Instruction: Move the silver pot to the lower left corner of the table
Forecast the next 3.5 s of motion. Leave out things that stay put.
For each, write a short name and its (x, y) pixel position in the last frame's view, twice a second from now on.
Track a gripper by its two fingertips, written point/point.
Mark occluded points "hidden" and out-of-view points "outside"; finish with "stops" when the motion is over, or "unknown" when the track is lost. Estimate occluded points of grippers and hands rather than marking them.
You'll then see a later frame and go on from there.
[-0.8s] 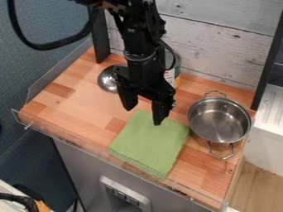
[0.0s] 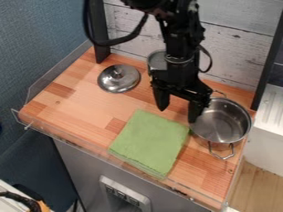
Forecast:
silver pot: (219, 124) (220, 124) (220, 128) (206, 102) (160, 78) (111, 84) (83, 91) (61, 96)
black robot gripper: (162, 110)/(192, 123) (178, 116)/(195, 124) (184, 121)/(192, 125) (170, 97)/(176, 100) (126, 73)/(131, 75) (79, 79)/(86, 81) (50, 86)/(60, 87) (27, 92)/(38, 92)

